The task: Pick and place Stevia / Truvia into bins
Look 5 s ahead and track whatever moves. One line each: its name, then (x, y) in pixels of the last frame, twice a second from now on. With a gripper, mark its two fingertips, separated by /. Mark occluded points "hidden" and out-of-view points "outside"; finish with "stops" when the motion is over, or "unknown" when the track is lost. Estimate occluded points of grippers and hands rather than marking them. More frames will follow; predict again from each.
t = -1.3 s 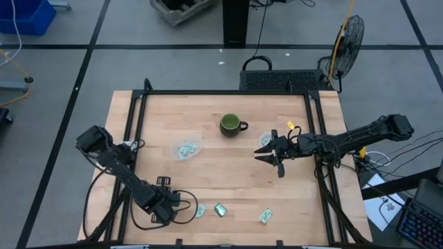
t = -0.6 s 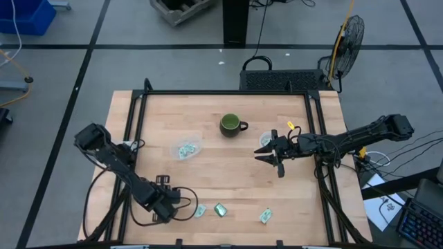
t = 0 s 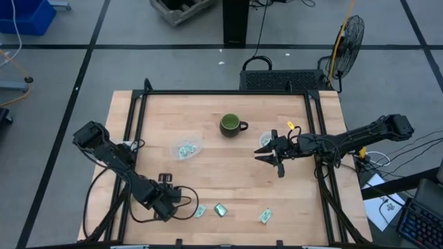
robot's left gripper: (170, 193)/(169, 202) (168, 191)/(167, 200) (168, 193)/(167, 199) (171, 195)/(171, 195) (173, 156)/(173, 156) (180, 148)/(180, 149) (183, 146)/(183, 147) (186, 145)/(187, 151) (199, 141)/(200, 147) (203, 156)/(205, 162) (197, 177)/(198, 184)
robot's right gripper: (255, 157)/(254, 153) (255, 157)/(254, 153) (255, 157)/(254, 153) (255, 157)/(254, 153) (255, 157)/(254, 153) (255, 157)/(254, 153) (255, 157)/(254, 153) (255, 157)/(254, 153) (254, 158)/(254, 153) (253, 170)/(252, 164) (260, 206)/(258, 201)

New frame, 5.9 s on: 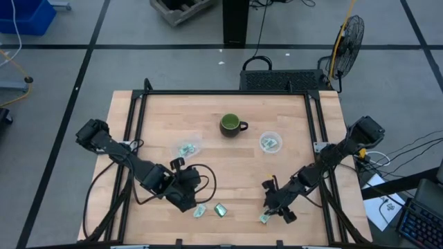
green sweetener packet: (266, 216) (266, 216) (264, 215) (264, 214) hidden (272, 144) (271, 143) stops
robot's left gripper: (196, 179)/(197, 185) (196, 177)/(198, 184) (196, 177)/(198, 184) (197, 175)/(199, 182) (197, 175)/(199, 182) (197, 175)/(199, 182) (197, 176)/(198, 183) (196, 176)/(198, 182) (171, 166)/(174, 172) (171, 168)/(174, 174) (191, 199)/(192, 205)
robot's right gripper: (269, 216)/(264, 208) (268, 219)/(262, 211) (266, 218)/(261, 211) (263, 215)/(263, 215) (264, 163)/(264, 163) (273, 138)/(273, 138) (272, 143)/(273, 141) (266, 143)/(268, 138) (255, 154)/(256, 149) (249, 170)/(249, 163) (240, 179)/(240, 173)

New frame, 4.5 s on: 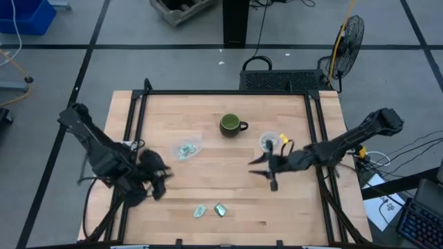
robot's left gripper: (171, 168)/(174, 174) (191, 199)/(192, 205) (199, 208)/(198, 215) (196, 211)/(196, 217) (197, 202)/(197, 207) (200, 202)/(200, 203) (203, 200)/(203, 208) (202, 208)/(201, 216) (201, 209)/(200, 217) (199, 206)/(199, 209) (195, 183)/(195, 184)
robot's right gripper: (249, 170)/(249, 163) (240, 179)/(240, 173) stops

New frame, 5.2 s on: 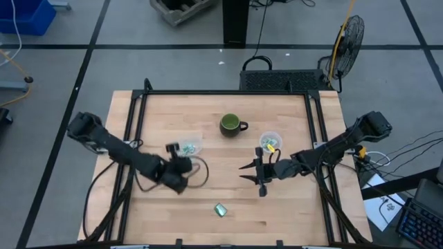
green sweetener packet: (220, 210) (220, 210) (220, 210) (220, 210) (220, 210) (219, 211) (218, 211) (217, 202) (231, 174) (257, 143) (268, 138)
robot's left gripper: (189, 163)/(189, 163) (182, 147)/(183, 149) (183, 146)/(184, 149) (201, 144)/(203, 149) (204, 148)/(206, 154) stops
robot's right gripper: (240, 175)/(239, 169) (240, 174)/(239, 168) (241, 182)/(240, 176) (235, 199)/(232, 192) (225, 214)/(220, 203) (222, 218)/(215, 207) (219, 214)/(215, 207) (214, 206)/(213, 205) (222, 183)/(222, 183) (258, 137)/(258, 137) (266, 137)/(266, 136)

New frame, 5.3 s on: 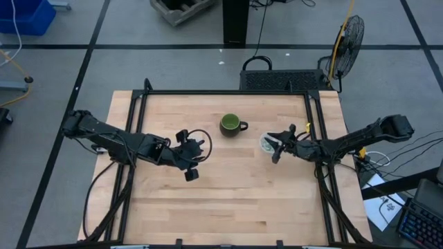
robot's left gripper: (204, 151)/(205, 157) (196, 151)/(197, 157) (168, 142)/(168, 148) (160, 148)/(158, 154) (168, 140)/(168, 146) (159, 136)/(158, 142) (169, 146)/(168, 151) (172, 149)/(171, 154) stops
robot's right gripper: (265, 138)/(267, 134) (266, 140)/(268, 134) (275, 140)/(277, 134) (283, 140)/(284, 136) (286, 140)/(287, 135) (284, 142)/(284, 138) stops

